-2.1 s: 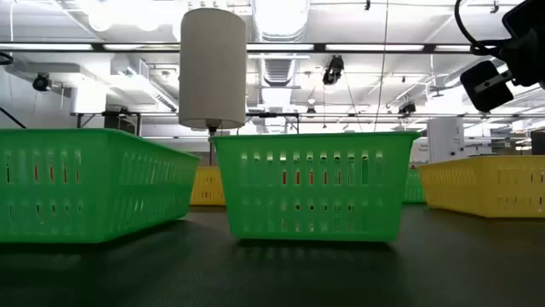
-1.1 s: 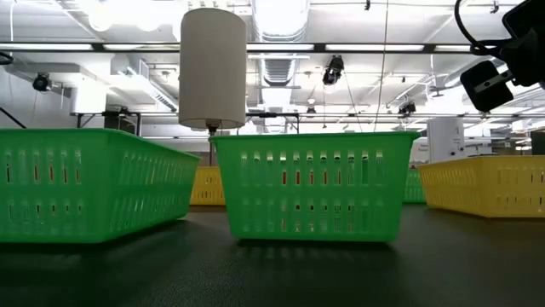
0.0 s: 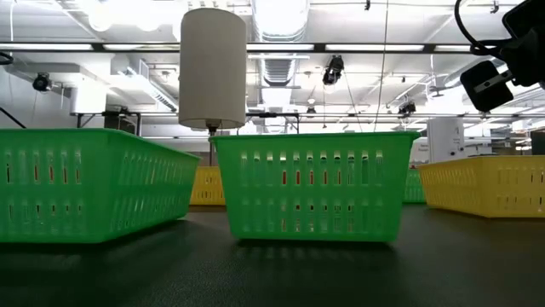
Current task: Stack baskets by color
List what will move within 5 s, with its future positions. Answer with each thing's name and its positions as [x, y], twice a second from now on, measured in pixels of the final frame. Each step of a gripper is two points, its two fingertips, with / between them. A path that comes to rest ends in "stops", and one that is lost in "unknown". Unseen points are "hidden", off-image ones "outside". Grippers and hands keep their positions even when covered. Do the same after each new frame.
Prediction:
right gripper: [471, 51]/[473, 43] [457, 53]/[461, 44] [432, 51]/[438, 41] [435, 25]/[442, 14] [427, 29]/[433, 19] [416, 22]/[422, 12] [396, 18]/[401, 9] [344, 37]/[347, 28] [305, 49]/[308, 44] [291, 71]/[295, 72] [275, 107]/[283, 109]

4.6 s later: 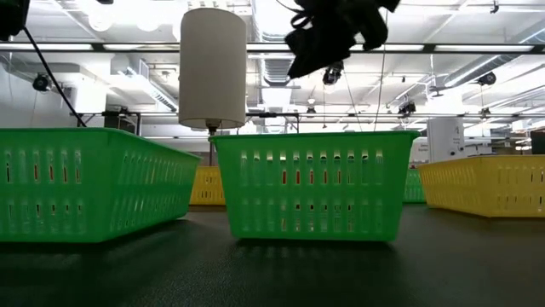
yellow plastic basket: [227, 186] [227, 186] [227, 186] [225, 175] [223, 157] [227, 143] [257, 146] [287, 149] [292, 159] [291, 170] [291, 181]
right gripper: [289, 76]/[293, 78] [271, 115]/[281, 116] [253, 155]/[269, 155] [247, 162]/[261, 162] [248, 148]/[257, 148] [255, 137]/[260, 137] [284, 140]/[288, 140] [313, 143]/[317, 143] [316, 151]/[322, 151] [313, 161]/[320, 161] [310, 170]/[319, 170]

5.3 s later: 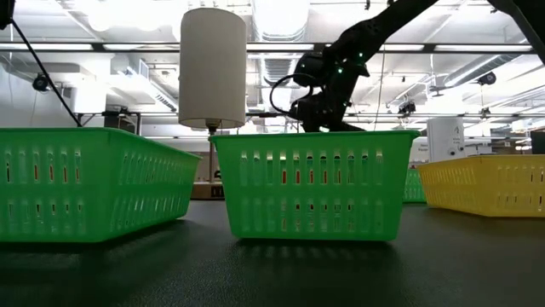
red plastic basket: [313, 188] [313, 188] [313, 188] [313, 188] [313, 188] [313, 188] [313, 188] [313, 188] [313, 188] [313, 188] [282, 168]
left gripper: outside outside outside outside outside [248, 55]/[251, 52] [273, 93]/[278, 89] [300, 134]/[307, 130] [310, 150]/[316, 147] [320, 167]/[325, 164] [293, 152]/[297, 150]
right gripper: [307, 165]/[322, 165] [307, 128]/[315, 131] [317, 72]/[323, 75] [347, 68]/[353, 70] [342, 49]/[346, 53] [365, 41]/[368, 47] [383, 37]/[386, 43] [395, 34]/[398, 40] stops

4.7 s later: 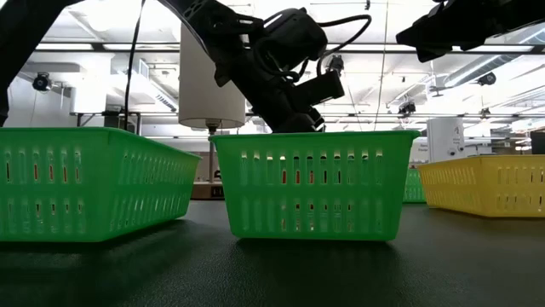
red plastic basket: [313, 188] [261, 154] [208, 120] [148, 106] [83, 123] [79, 137] [75, 160] [73, 182] stops
left gripper: [324, 173]/[329, 171] [272, 137]/[276, 135] [219, 102]/[223, 99] [160, 91]/[165, 88] [97, 116]/[102, 115] [93, 135]/[98, 134] [90, 148]/[98, 146] [120, 122]/[130, 120] [176, 82]/[181, 79] [201, 73]/[206, 68] [217, 49]/[221, 42]
right gripper: [395, 37]/[398, 43] [395, 39]/[398, 45] [396, 41]/[398, 47] [396, 43]/[398, 49] [395, 43]/[398, 49] [395, 43]/[398, 49] [394, 43]/[398, 49] [394, 43]/[398, 49] [392, 43]/[395, 49] [387, 43]/[391, 50] [376, 58]/[387, 59]

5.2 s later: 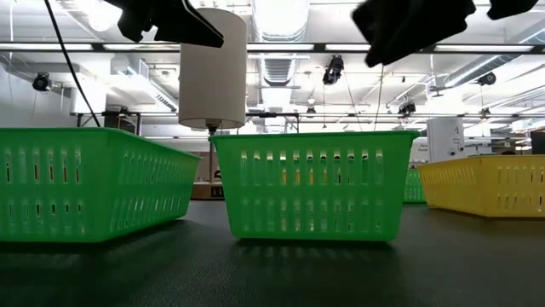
green plastic basket: [314, 185] [314, 185] [314, 185] [296, 184] [311, 149] [336, 106] [374, 120] [411, 135] [425, 146] [425, 155] [428, 177]
right gripper: [368, 67]/[384, 65] [366, 116]/[397, 117] [370, 151]/[398, 152] [374, 160]/[386, 163] [369, 122]/[376, 126] [363, 75]/[368, 78] [393, 95]/[397, 98] [423, 116]/[427, 118] [434, 129]/[438, 132] [432, 139]/[436, 141] [430, 145]/[438, 150]

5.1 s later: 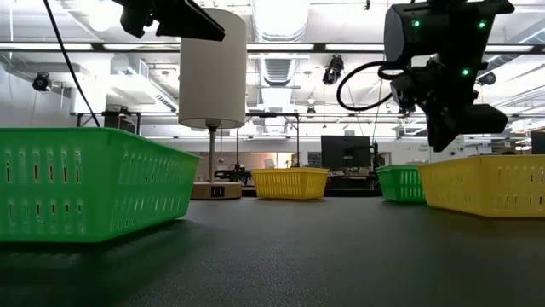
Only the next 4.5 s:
yellow plastic basket: [495, 186] [495, 186] [495, 186] [495, 186] [495, 186] [495, 186] [477, 185] [430, 154] [377, 123] [346, 114]
left gripper: [221, 41]/[225, 33] [221, 44]/[224, 35] [221, 44]/[224, 36] [221, 44]/[224, 37] [212, 51]/[216, 42] [205, 58]/[208, 47] [202, 56]/[206, 46] [201, 53]/[204, 43] [196, 52]/[198, 42] [196, 51]/[198, 42]
right gripper: [430, 146]/[439, 152] [422, 130]/[428, 134] [412, 102]/[419, 106] [426, 102]/[443, 110] [432, 136]/[450, 137] [440, 165]/[452, 162] [448, 172]/[455, 171] [414, 135]/[419, 133] [368, 105]/[372, 103] [341, 103]/[344, 101]

